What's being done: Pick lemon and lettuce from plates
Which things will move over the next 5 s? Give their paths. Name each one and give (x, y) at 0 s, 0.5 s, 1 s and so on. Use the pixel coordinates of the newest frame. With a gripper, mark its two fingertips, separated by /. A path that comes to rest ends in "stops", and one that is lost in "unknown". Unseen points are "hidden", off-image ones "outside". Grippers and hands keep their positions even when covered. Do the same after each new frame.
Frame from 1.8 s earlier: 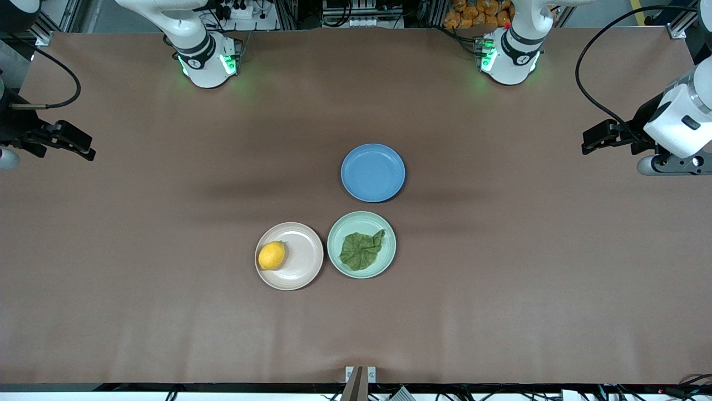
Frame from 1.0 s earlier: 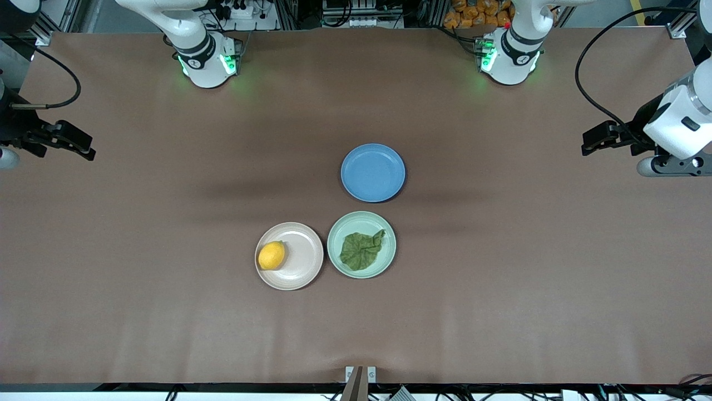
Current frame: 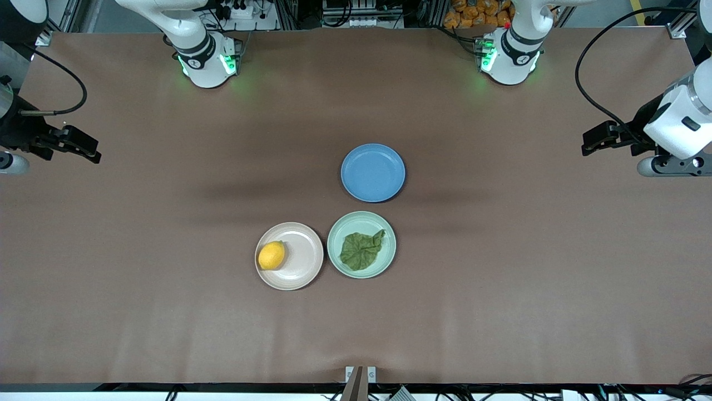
robot's left gripper: (584, 152)/(629, 152) (584, 152)/(629, 152) (582, 153)/(627, 152) (530, 173)/(572, 178) (475, 197)/(512, 205) (423, 209)/(457, 221) (391, 216)/(421, 229) (371, 222)/(400, 236) (362, 234)/(390, 245) (358, 237)/(386, 247) (354, 238)/(382, 246)
robot's right gripper: (54, 157)/(98, 159) (61, 164)/(104, 166) (68, 168)/(110, 170) (101, 178)/(140, 185) (143, 197)/(180, 204) (176, 218)/(210, 225) (205, 229)/(235, 239) (232, 239)/(260, 251) (237, 245)/(263, 261) (245, 251)/(269, 270) (247, 251)/(271, 269)

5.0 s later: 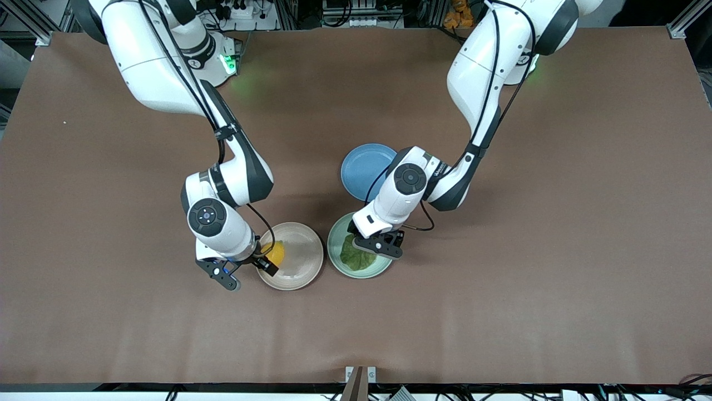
yellow lemon: (271, 255) (271, 256) (271, 256) (266, 257) (254, 258) (240, 258) (215, 257) (193, 257) (175, 252) (160, 245) (158, 236)
green lettuce leaf: (362, 250) (361, 250) (361, 250) (360, 251) (360, 252) (362, 252) (370, 250) (378, 247) (398, 245) hidden (474, 239)
robot's left gripper: (355, 238)/(383, 246) (352, 238)/(378, 245) (357, 241)/(372, 245) (363, 243)/(367, 244) (365, 244)/(365, 244) (368, 243)/(368, 243) (380, 239)/(380, 239) (384, 237)/(384, 238) (401, 238)/(402, 238) (420, 231)/(421, 232) (461, 231)/(462, 232)
robot's right gripper: (247, 251)/(271, 269) (251, 250)/(275, 268) (259, 250)/(281, 266) (264, 253)/(280, 265) (255, 256)/(271, 268) (227, 256)/(245, 268) (199, 257)/(218, 267) (179, 256)/(200, 264) (165, 254)/(185, 260) (146, 248)/(166, 252) (146, 237)/(166, 241)

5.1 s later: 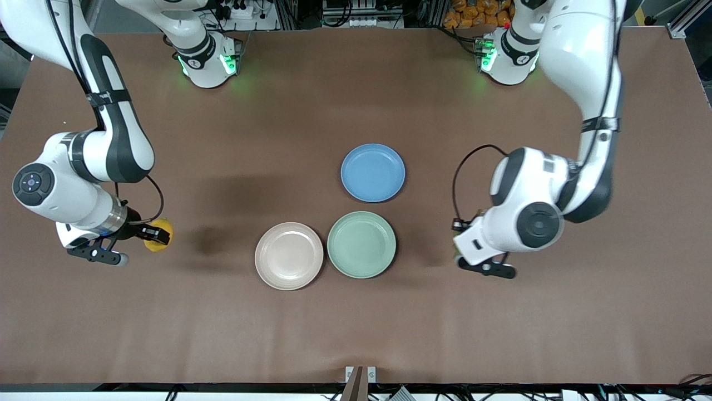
yellow lemon: (158, 235) (158, 237) (151, 242) (156, 247) (164, 251) stops
green lettuce leaf: (474, 239) (507, 233) (519, 228) (522, 228) (519, 231) (510, 236) stops
robot's left gripper: (467, 231)/(467, 231) (506, 228)/(506, 229) (522, 225)/(523, 225) (519, 225)/(520, 225) (520, 227)/(521, 228) (513, 229)/(536, 231) (511, 231)/(544, 234) (520, 234)/(555, 237) (530, 234)/(566, 237) (539, 234)/(577, 237) (552, 221)/(592, 223)
robot's right gripper: (146, 236)/(166, 241) (145, 239)/(165, 243) (135, 243)/(155, 247) (134, 243)/(161, 248) (131, 236)/(160, 242) (115, 205)/(146, 211) (101, 181)/(134, 187) (86, 160)/(121, 166) (70, 137)/(108, 141) (51, 133)/(90, 137) (40, 139)/(81, 143)

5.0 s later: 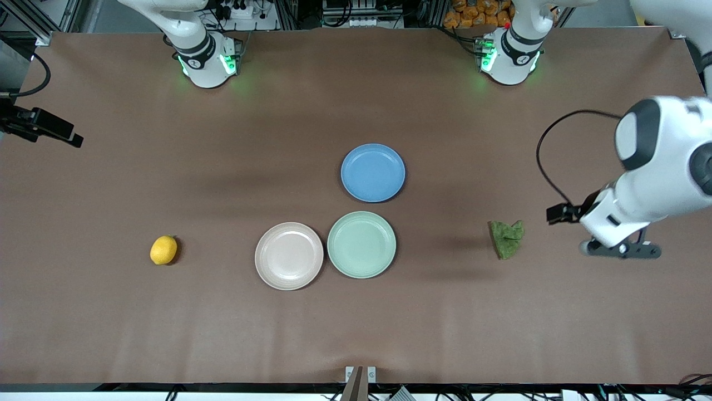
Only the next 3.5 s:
robot's left gripper: (551, 223)/(590, 225) (566, 190)/(606, 191) (580, 173)/(622, 174) (593, 151)/(639, 153) (604, 143)/(651, 144) (601, 149)/(647, 150) (592, 153)/(638, 155) (591, 155)/(638, 157)
robot's right gripper: (40, 138)/(81, 143) (40, 138)/(81, 142) (39, 137)/(80, 142) (35, 136)/(76, 142) (41, 149)/(81, 155) (44, 145)/(85, 150) (24, 125)/(68, 130) (27, 125)/(72, 129)

